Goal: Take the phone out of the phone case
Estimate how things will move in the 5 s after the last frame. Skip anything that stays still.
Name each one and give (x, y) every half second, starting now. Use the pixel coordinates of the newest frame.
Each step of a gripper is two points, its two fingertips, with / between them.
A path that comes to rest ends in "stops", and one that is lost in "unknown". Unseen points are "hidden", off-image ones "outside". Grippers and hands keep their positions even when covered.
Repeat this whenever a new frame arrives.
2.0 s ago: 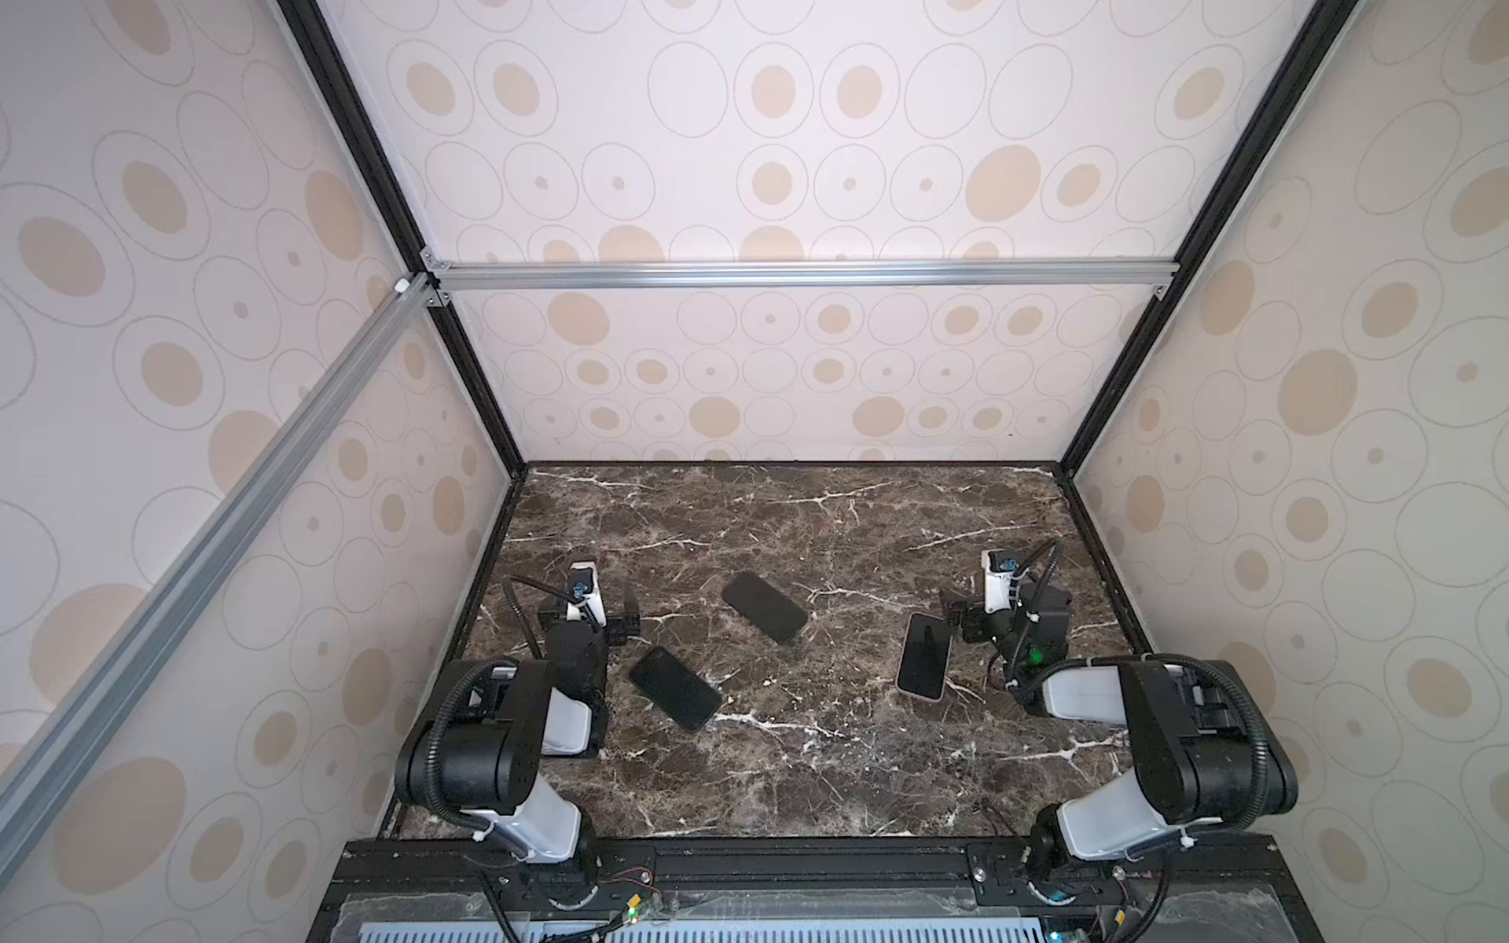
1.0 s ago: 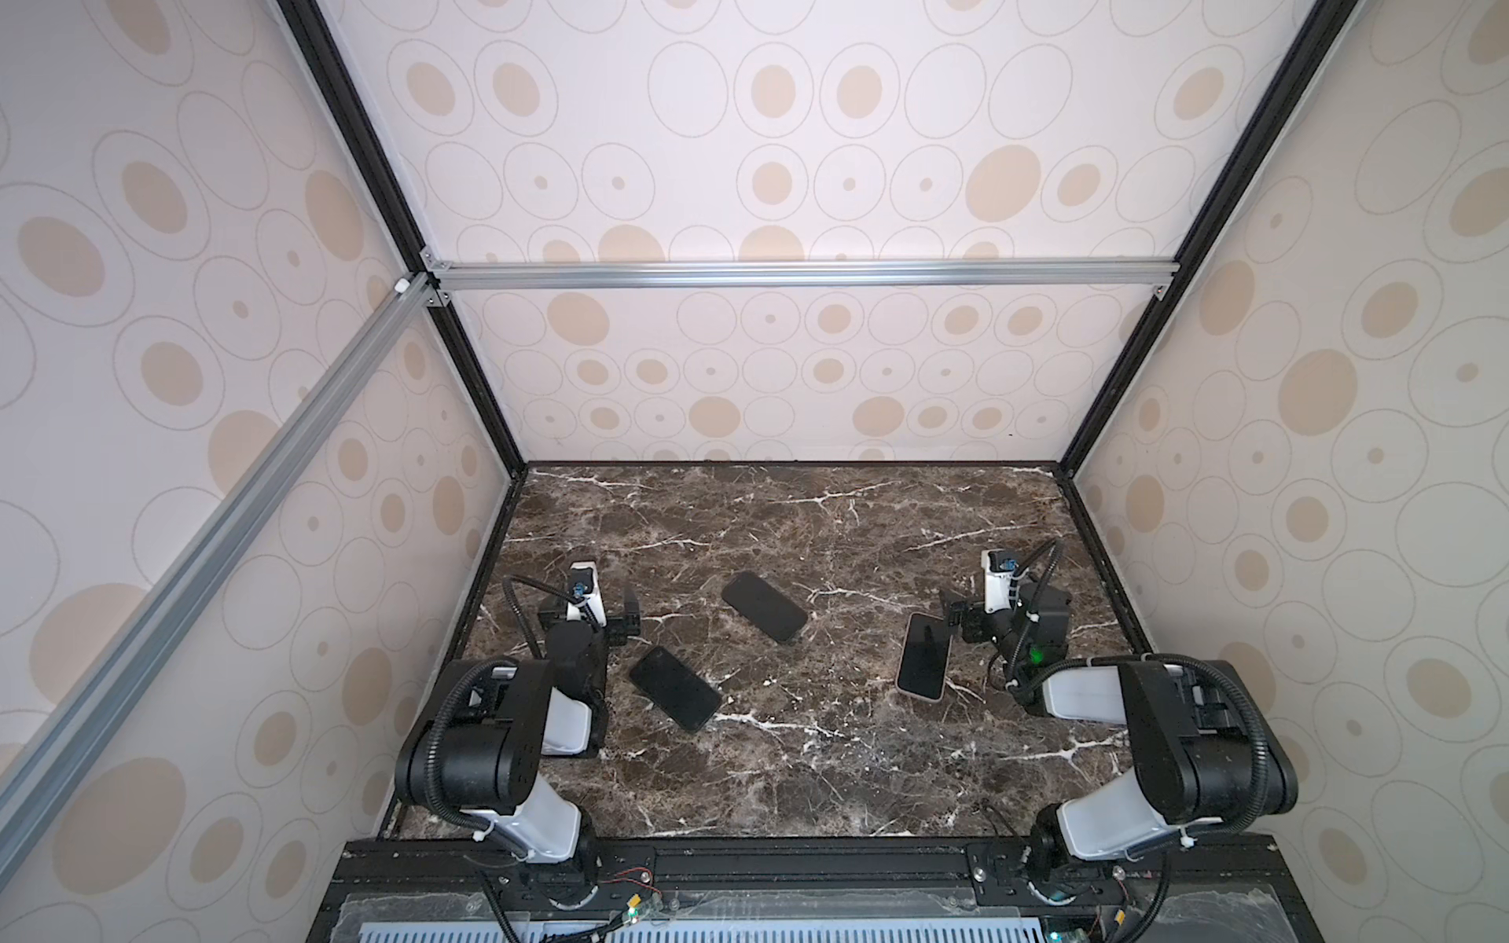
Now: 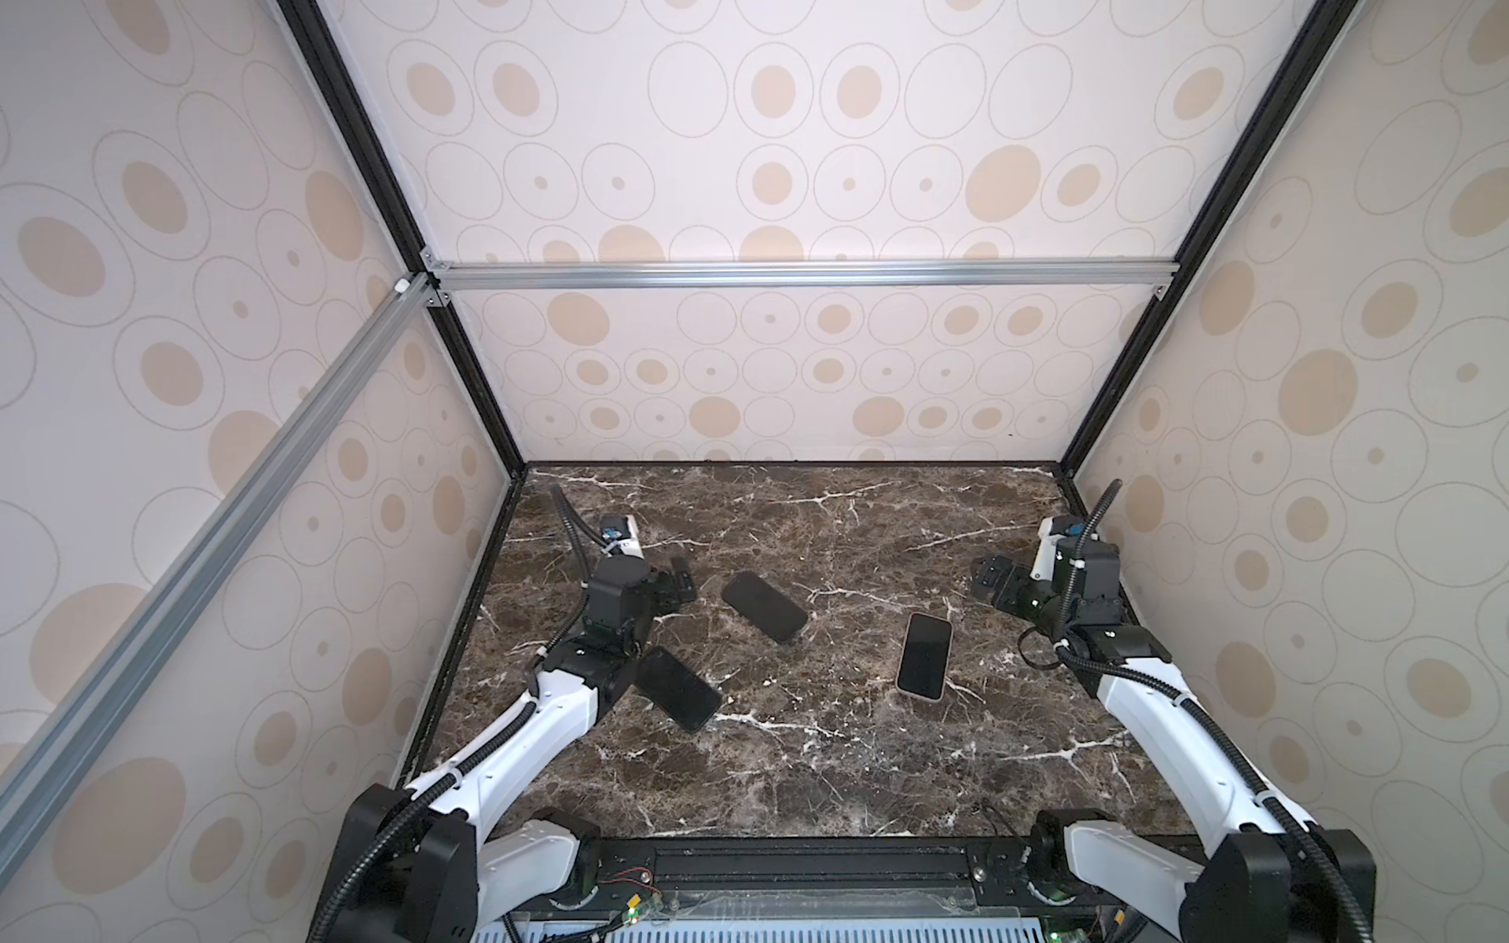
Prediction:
left gripper: (625, 559)/(684, 561) (775, 653)/(802, 627) (846, 687)/(858, 647) (850, 686)/(861, 646) (853, 686)/(863, 646) (853, 688)/(863, 648) (873, 690)/(884, 655) (902, 698)/(910, 665) (912, 689)/(911, 667) (912, 682)/(908, 667) (911, 669)/(905, 656)
right gripper: (971, 571)/(1021, 563) (939, 603)/(992, 606) (907, 623)/(973, 632) (898, 628)/(968, 639) (894, 631)/(965, 643) (901, 634)/(955, 644) (907, 631)/(949, 641) (918, 618)/(944, 629) (920, 615)/(943, 627) (918, 613)/(949, 631) (933, 605)/(960, 611)

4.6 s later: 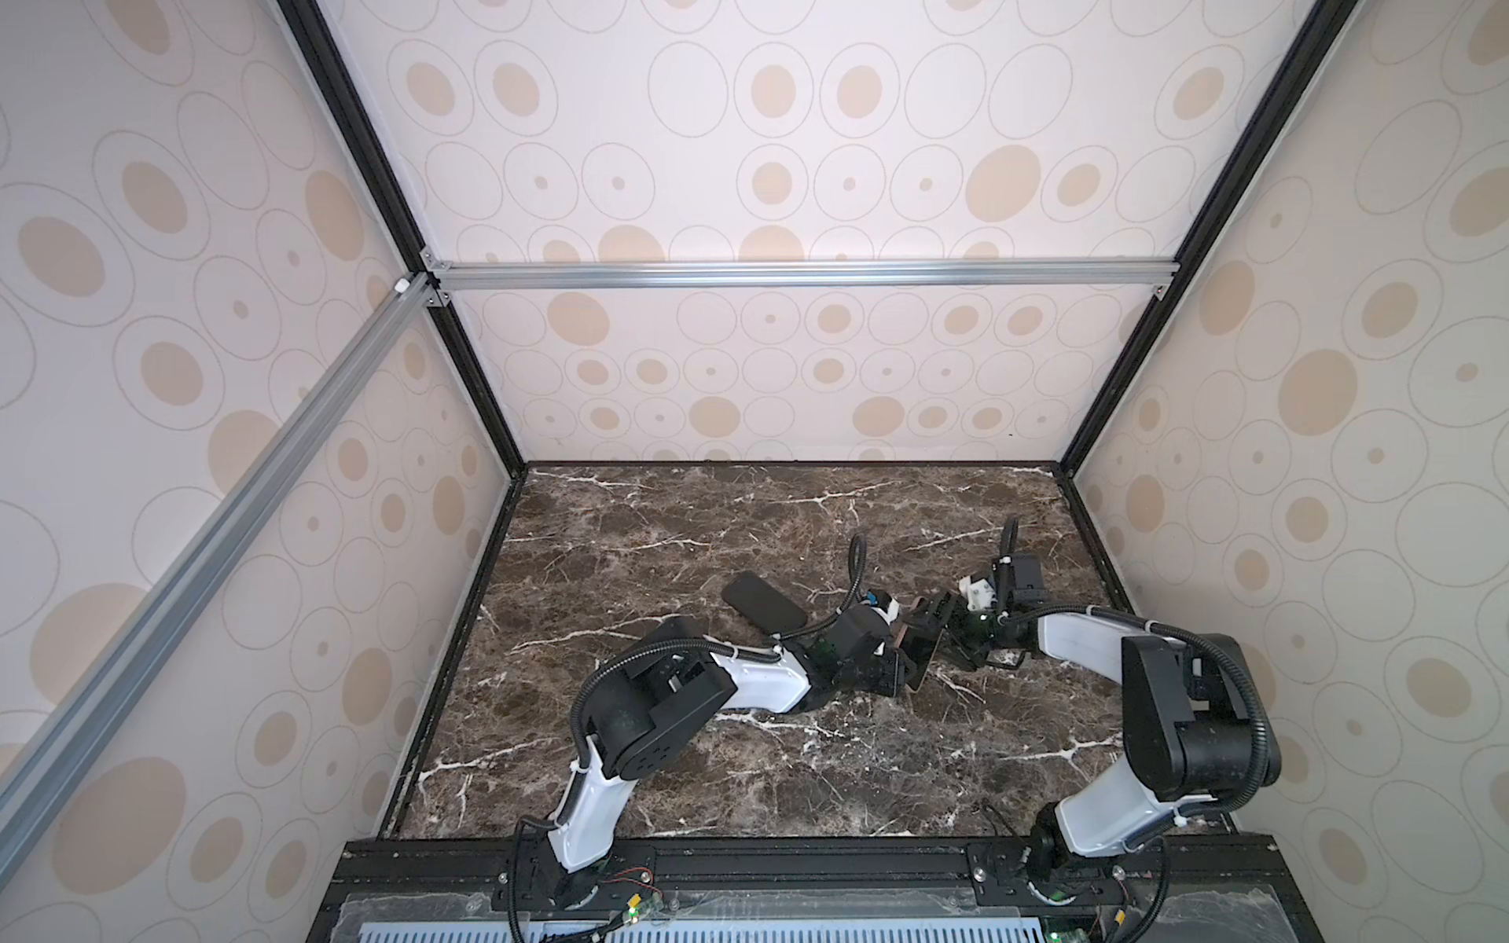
phone in pink case: (922, 641) (919, 630) (916, 619) (906, 609) (883, 598) (860, 587) (870, 605) stops
left gripper: (912, 681)/(908, 667) (911, 666)/(904, 654) (909, 650)/(900, 640) (896, 638)/(886, 629) (867, 629)/(856, 620) (838, 619)/(826, 612) (842, 630)/(828, 618) stops
right gripper: (917, 613)/(950, 632) (937, 603)/(963, 606) (957, 593)/(976, 579) (965, 586)/(979, 559) (954, 583)/(968, 549) (943, 580)/(957, 540) (931, 596)/(931, 547) (924, 602)/(917, 559) (918, 598)/(911, 569) (907, 597)/(906, 572) (903, 591)/(898, 572)

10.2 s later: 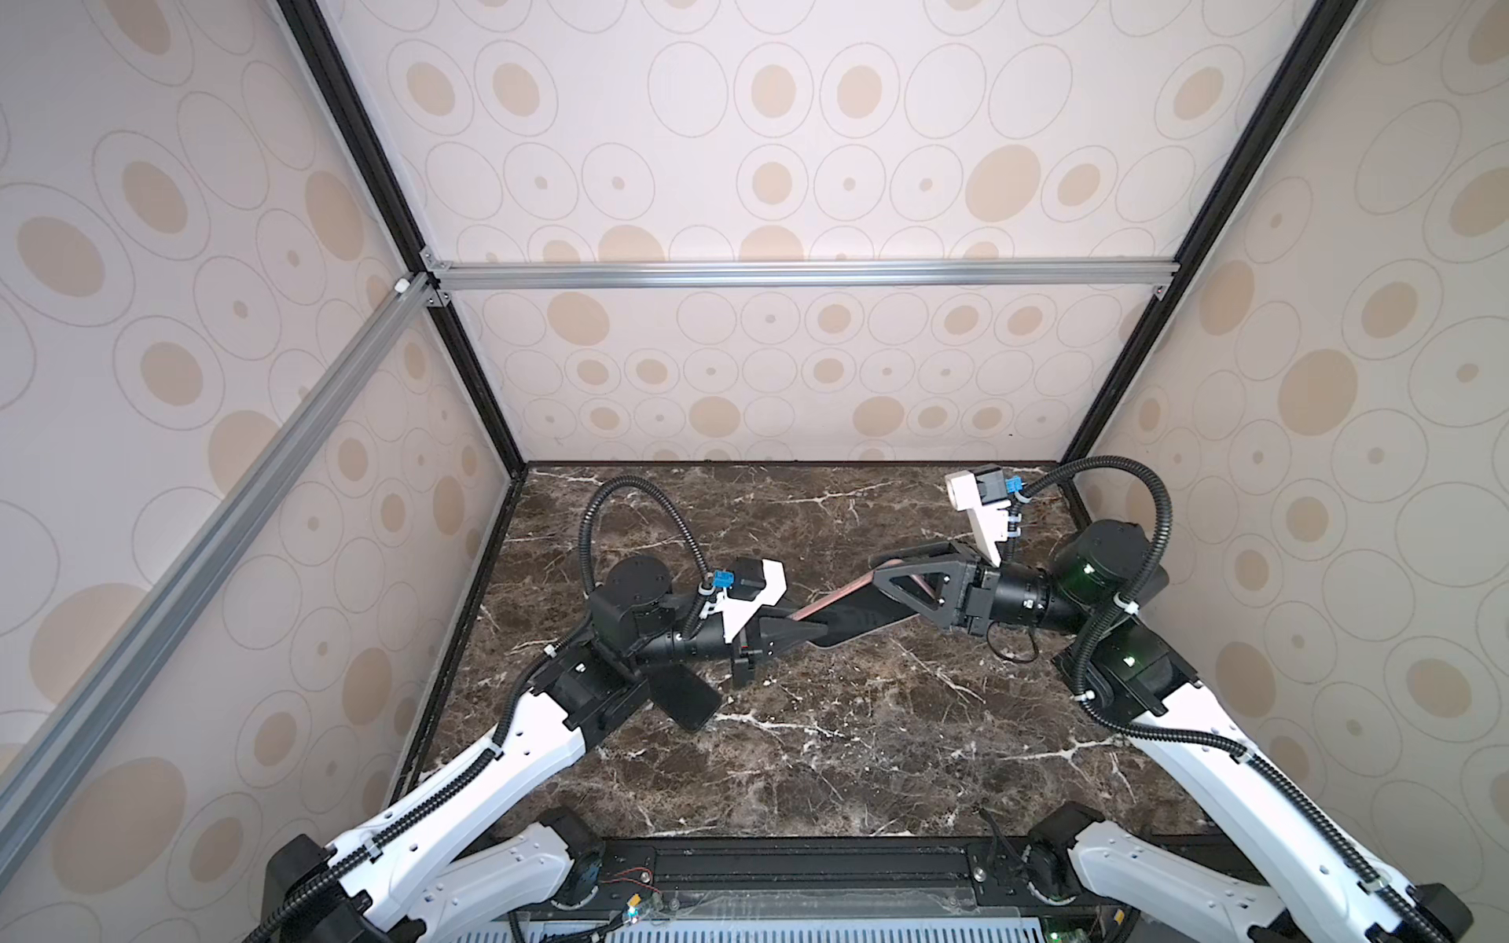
phone in pink case: (858, 604) (848, 583) (816, 539) (830, 533) (843, 543) (850, 549) (859, 555) (866, 561) (870, 569) stops
left gripper: (828, 629)/(816, 618) (821, 611)/(810, 603) (800, 580)/(790, 577) (813, 577)/(802, 575) (826, 588)/(814, 585) (832, 591)/(820, 589) (837, 595)/(819, 575) (837, 582)/(807, 543) (839, 570)/(811, 536) stops
right gripper: (872, 575)/(872, 561) (927, 575)/(929, 542) (899, 594)/(907, 552) (857, 588)/(866, 556) (839, 601)/(854, 575) (835, 606)/(847, 590) (841, 606)/(851, 595) (849, 606)/(859, 597) (858, 607)/(869, 599) stops

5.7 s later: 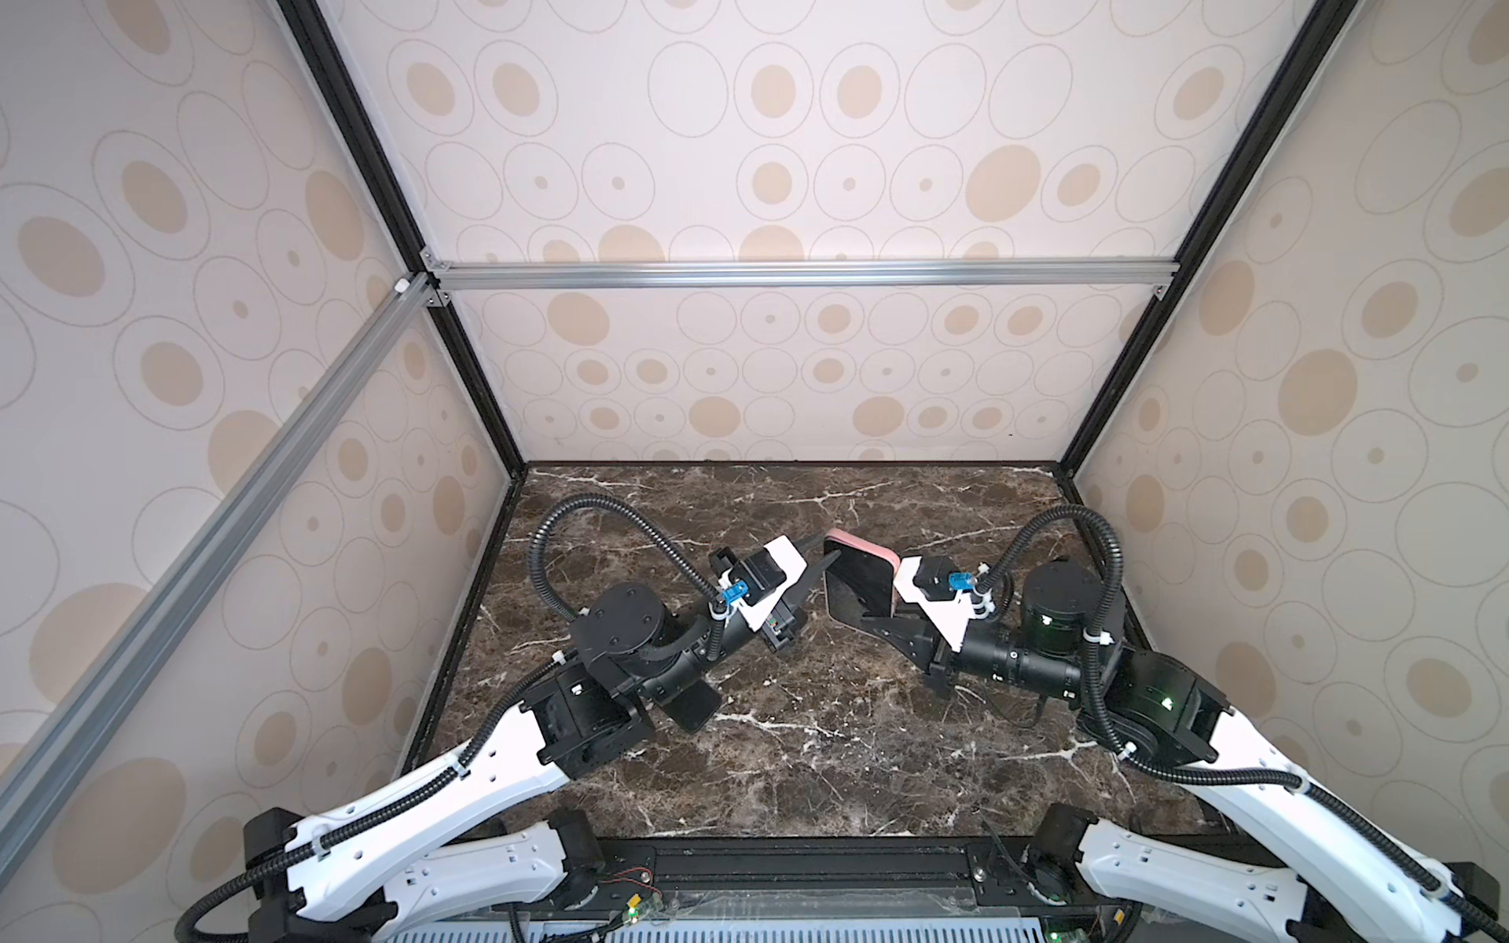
left gripper: (832, 559)/(818, 540) (839, 562)/(823, 544) (845, 566)/(827, 549) (852, 581)/(832, 563) (860, 614)/(835, 592) (835, 603)/(812, 567) (817, 583)/(797, 544) (820, 576)/(800, 547) (822, 569)/(803, 550) (828, 566)/(814, 552) (835, 578)/(820, 561)

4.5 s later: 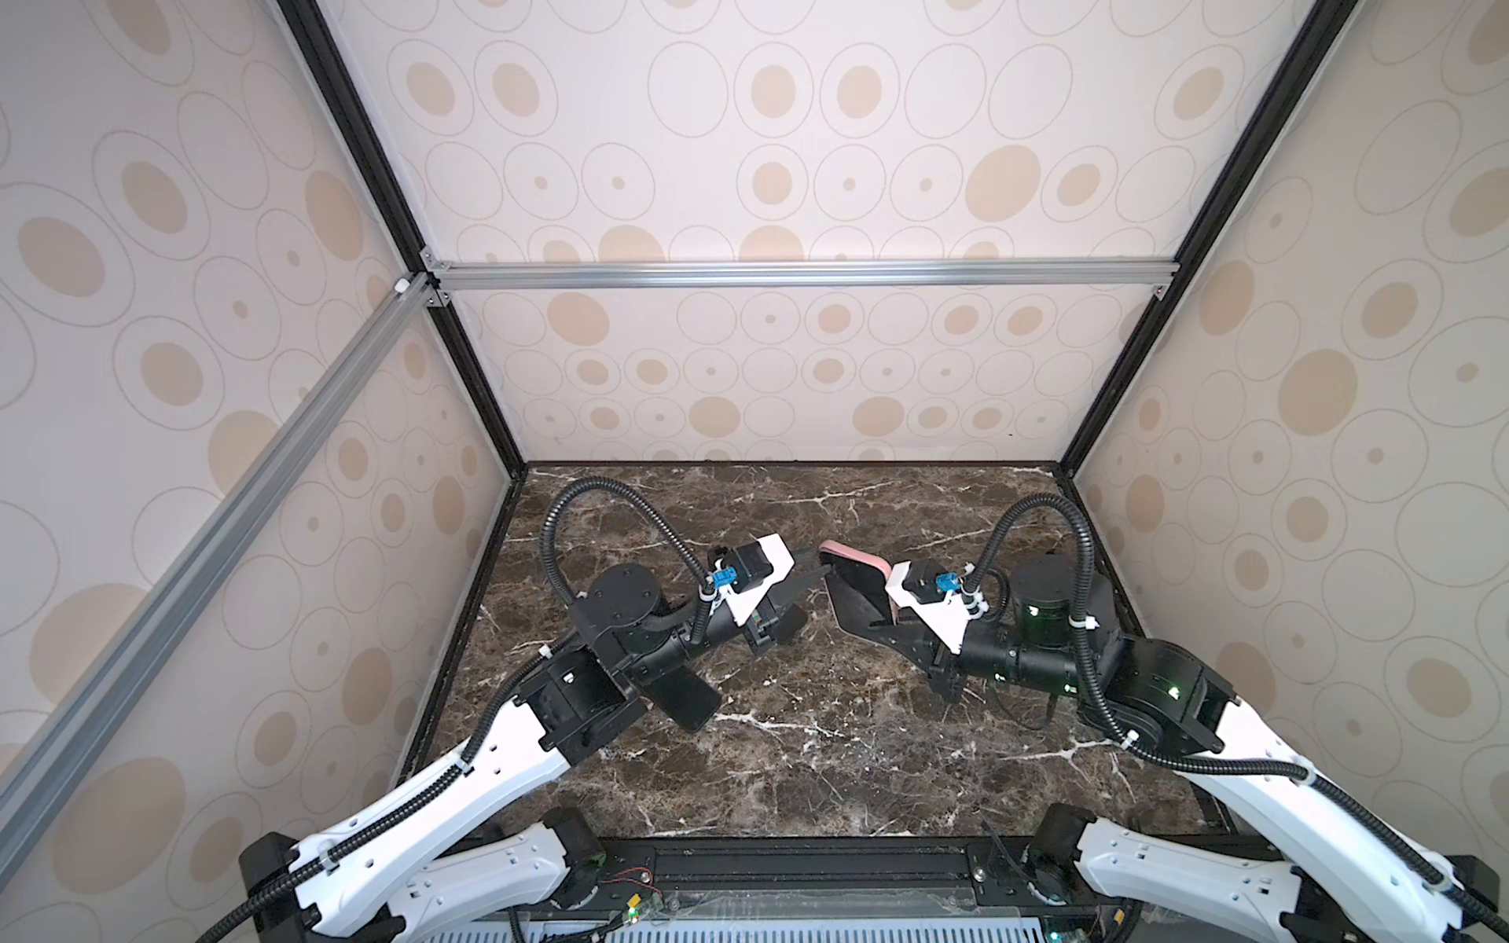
phone in pink case: (858, 592) (861, 601) (870, 613) (868, 621) (861, 625) (862, 609) (872, 582) (865, 592) stops
left gripper: (828, 566)/(814, 552) (835, 578)/(820, 561) (842, 592)/(830, 571) (855, 610)/(835, 589) (863, 640)/(843, 616) (853, 632)/(838, 603) (832, 592)/(823, 559) (835, 585)/(823, 556) (832, 575)/(820, 554) (828, 568)/(818, 552) (839, 571)/(828, 554)
right gripper: (863, 627)/(875, 618) (868, 639)/(879, 627) (879, 651)/(889, 639) (876, 654)/(887, 642) (869, 657)/(881, 645) (869, 642)/(881, 631) (875, 615)/(887, 606) (870, 627)/(882, 615) stops

